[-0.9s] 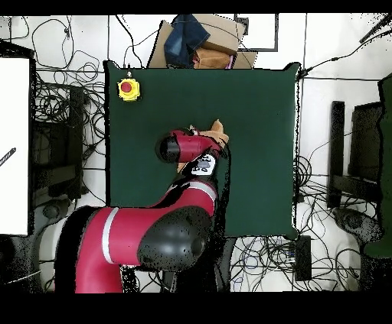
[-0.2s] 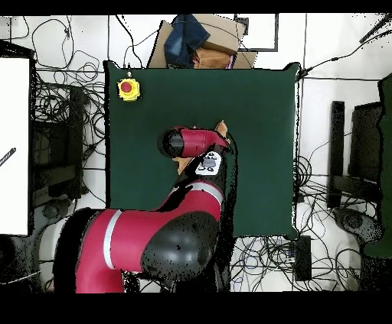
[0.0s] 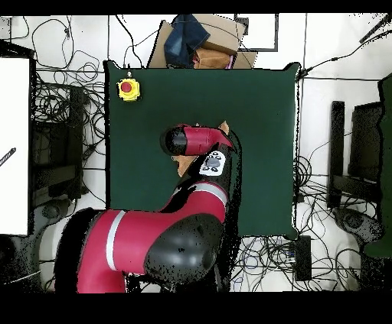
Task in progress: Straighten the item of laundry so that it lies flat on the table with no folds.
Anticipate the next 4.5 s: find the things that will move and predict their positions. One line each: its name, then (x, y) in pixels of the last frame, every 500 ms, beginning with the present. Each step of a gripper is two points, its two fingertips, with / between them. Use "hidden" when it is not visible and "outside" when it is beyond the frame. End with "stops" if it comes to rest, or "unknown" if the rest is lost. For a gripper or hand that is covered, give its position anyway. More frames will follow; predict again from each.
tan cloth: (200, 149) (200, 149) (201, 150) (201, 150) (201, 151) (200, 153) (200, 154) (199, 157) (195, 160) (190, 162)
gripper: (200, 129)/(200, 129) (201, 128)/(201, 128) (203, 130)/(203, 130) (205, 139)/(205, 139) (201, 145)/(201, 145) (199, 148)/(199, 148) (198, 149)/(198, 149) (198, 150)/(198, 150) (192, 151)/(192, 151) (188, 153)/(188, 153)

